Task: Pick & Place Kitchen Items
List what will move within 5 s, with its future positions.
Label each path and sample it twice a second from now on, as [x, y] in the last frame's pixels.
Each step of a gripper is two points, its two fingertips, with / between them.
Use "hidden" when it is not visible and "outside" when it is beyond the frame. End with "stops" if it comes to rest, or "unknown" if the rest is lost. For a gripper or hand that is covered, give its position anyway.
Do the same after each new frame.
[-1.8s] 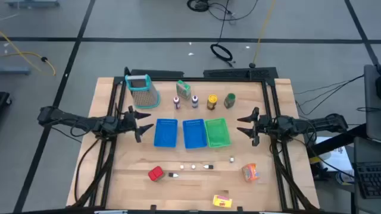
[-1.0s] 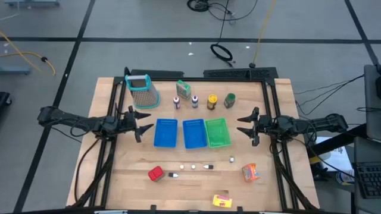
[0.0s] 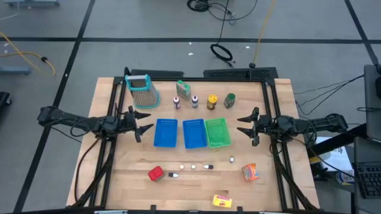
robot's left gripper: [151, 115]/[154, 125] [151, 115]/[154, 124] [151, 114]/[154, 123] [150, 113]/[154, 123] [147, 107]/[151, 116] stops
robot's right gripper: [235, 130]/[236, 123] [235, 130]/[236, 123] [237, 128]/[237, 121] [236, 121]/[238, 114] [236, 113]/[241, 106] [235, 110]/[243, 104] [233, 109]/[241, 102] [230, 105]/[238, 100] [226, 103]/[234, 98] [221, 102]/[229, 96] [223, 100]/[227, 96]

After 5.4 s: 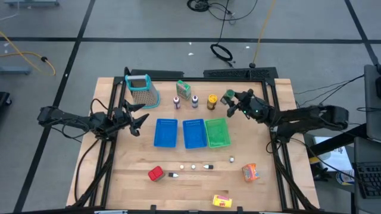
green-lidded spice jar: [227, 97] [221, 109] [209, 123] [203, 129] [197, 135] [195, 139] stops
robot's right gripper: [225, 96]/[229, 92] [218, 111]/[220, 104] [206, 124]/[207, 117] [195, 135]/[196, 127] [192, 140]/[193, 133] [192, 143]/[193, 133] [191, 141]/[192, 131] [202, 125]/[205, 115] [211, 116]/[216, 108] [215, 109]/[222, 103] [212, 107]/[219, 101]

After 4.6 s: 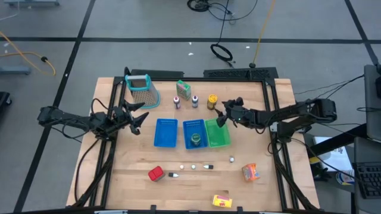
yellow-lidded spice jar: [212, 102] [212, 102] [212, 102] [211, 102] [208, 102] [208, 102] [207, 103] [205, 107] [203, 119] [201, 126] [200, 130]
robot's right gripper: [215, 109]/[222, 103] [212, 106]/[219, 100] [211, 105]/[217, 99] [210, 105]/[216, 99] [205, 104]/[211, 98] [206, 104]/[210, 100] [205, 103]/[209, 99] [205, 108]/[208, 103] [202, 125]/[204, 118] [200, 130]/[202, 124] [199, 135]/[200, 129]

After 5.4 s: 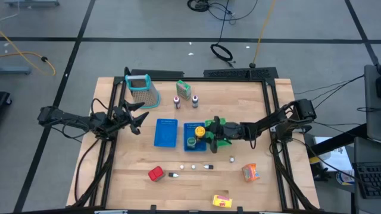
small blue bottle with white cap: [195, 102] [195, 102] [195, 102] [195, 102] [195, 102] [195, 102] [195, 102] [194, 103] [195, 102] [202, 108] [209, 115]
robot's right gripper: [199, 138]/[200, 130] [198, 138]/[200, 129] [198, 136]/[199, 127] [203, 115]/[207, 106] [204, 106]/[208, 99] [199, 104]/[203, 97] [193, 104]/[197, 98] [191, 103]/[193, 100] [193, 102]/[194, 99] [197, 106]/[198, 102] [207, 116]/[208, 112]

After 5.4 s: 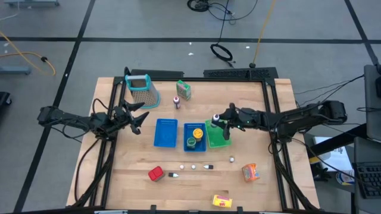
robot's left gripper: [145, 103]/[149, 112] [145, 103]/[149, 112] [145, 103]/[149, 112] [145, 103]/[149, 112] [145, 103]/[149, 112] [148, 103]/[153, 110] [152, 101]/[158, 108] [162, 101]/[168, 107] [172, 102]/[178, 108] [171, 98]/[178, 103] [172, 96]/[178, 102]

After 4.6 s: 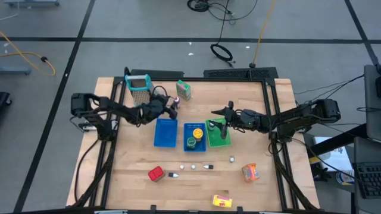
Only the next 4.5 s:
small pink bottle with white cap: [177, 103] [177, 103] [177, 103] [178, 103] [179, 103] [179, 105] [179, 107] [180, 108] [182, 118] [185, 123]
robot's left gripper: [171, 97]/[178, 102] [172, 96]/[179, 101] [176, 97]/[183, 103] [178, 98]/[184, 104] [180, 101]/[183, 104] [182, 102]/[185, 105] [181, 100]/[184, 104] [182, 103]/[184, 108] [184, 114]/[185, 119] [188, 118]/[188, 124]
robot's right gripper: [209, 120]/[211, 112] [209, 120]/[211, 112] [209, 120]/[211, 112] [209, 120]/[211, 112] [209, 120]/[211, 112] [209, 120]/[211, 112] [209, 120]/[211, 112] [209, 120]/[211, 113] [207, 123]/[208, 115] [197, 128]/[198, 119]

